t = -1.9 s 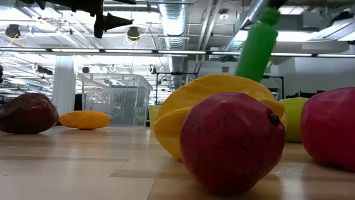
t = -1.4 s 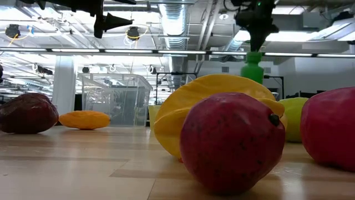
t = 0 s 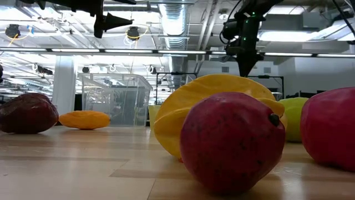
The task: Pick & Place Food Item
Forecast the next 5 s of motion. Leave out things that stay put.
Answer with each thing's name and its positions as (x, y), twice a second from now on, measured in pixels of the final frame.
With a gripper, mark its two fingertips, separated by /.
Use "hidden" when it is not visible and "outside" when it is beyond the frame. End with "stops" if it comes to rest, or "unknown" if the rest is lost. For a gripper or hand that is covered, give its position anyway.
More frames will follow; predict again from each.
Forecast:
robot's left gripper: (133, 22)/(136, 4) (133, 23)/(136, 4) (134, 16)/outside (99, 2)/outside outside outside outside outside outside outside outside
robot's right gripper: (242, 79)/(244, 79) (240, 79)/(243, 79) (239, 75)/(245, 76) (242, 43)/(248, 45) (246, 29)/(252, 32) (246, 34)/(252, 37) (247, 35)/(253, 38) (247, 35)/(253, 38) (247, 35)/(252, 38) (244, 31)/(248, 36) (242, 29)/(245, 34)

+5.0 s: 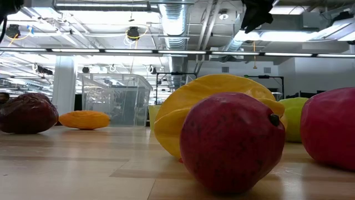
pink bottle: hidden hidden hidden hidden hidden (3, 71) (40, 70) (115, 62) (171, 53) (191, 47) (196, 43)
robot's left gripper: outside outside outside outside outside outside (39, 13)/(36, 7) (102, 19)/(102, 15) (145, 23)/(146, 20) (162, 17)/(163, 14) (163, 16)/(164, 13)
robot's right gripper: (242, 29)/(245, 34) (242, 29)/(245, 34) (242, 29)/(245, 34) (242, 29)/(245, 34) (242, 29)/(245, 34) (242, 29)/(245, 34) (242, 29)/(245, 33) (240, 27)/(243, 32) (229, 4)/(229, 15) (189, 4)/(188, 22) outside/(172, 18)

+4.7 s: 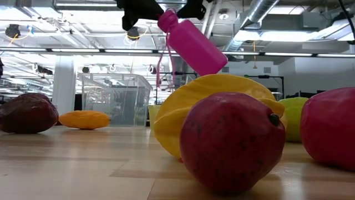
pink bottle: (194, 44) (197, 43) (198, 40) (200, 36) (201, 33) (220, 23) (239, 25) (240, 58) (233, 80) (231, 89) (230, 96)
robot's left gripper: (162, 18)/(162, 15) (163, 15)/(164, 12) (163, 16)/(164, 12) (163, 16)/(164, 12) (159, 5)/outside outside outside outside outside stops
robot's right gripper: outside/(177, 19) (169, 9)/(168, 30) (166, 12)/(165, 30) (167, 15)/(166, 26) (173, 5)/(172, 17) outside outside/(232, 2) (230, 35)/(233, 40) (224, 52)/(228, 57) (218, 67)/(223, 70) (224, 72)/(229, 75)

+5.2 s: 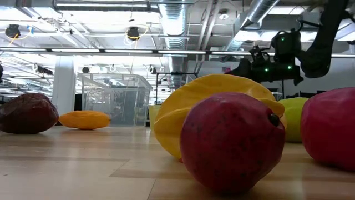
robot's right gripper: (222, 76)/(227, 79) (220, 79)/(225, 83) (219, 76)/(224, 82) (220, 68)/(226, 75) (230, 35)/(235, 41) (230, 25)/(234, 33) (228, 18)/(231, 28) (224, 25)/(228, 36) (221, 29)/(225, 39) stops

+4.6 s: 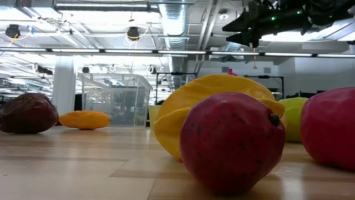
yellow bottle: hidden (15, 53) (103, 48) (179, 51) (195, 48) (201, 39) (203, 37) (213, 35) (247, 42) (255, 54) (256, 66)
robot's left gripper: outside outside outside (169, 9)/(170, 6) (179, 6)/(180, 3) (179, 4)/(180, 1) (179, 6)/(180, 3) outside outside outside outside
robot's right gripper: (222, 30)/(226, 40) (222, 30)/(226, 40) (223, 13)/(225, 25) (209, 7)/(208, 23) (191, 16)/(191, 33) (180, 11)/(181, 26) (182, 18)/(183, 26) (195, 7)/(196, 15) (240, 21)/(245, 26) (253, 42)/(259, 45) (254, 55)/(261, 58)

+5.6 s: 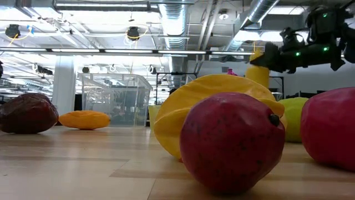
yellow bottle: (257, 80) (254, 93) (253, 97) stops
robot's left gripper: outside outside outside outside outside (139, 11)/outside (75, 41)/(71, 27) (48, 72)/(44, 60) (40, 105)/(35, 99) (36, 112)/(31, 107) (41, 103)/(39, 97)
robot's right gripper: (250, 63)/(256, 66) (244, 78)/(251, 80) (242, 84)/(250, 86) (241, 78)/(252, 82) (246, 59)/(256, 63) (250, 29)/(261, 34) (254, 11)/(264, 17) (249, 16)/(258, 24) (244, 21)/(253, 29) (244, 20)/(254, 29) (241, 14)/(250, 24)

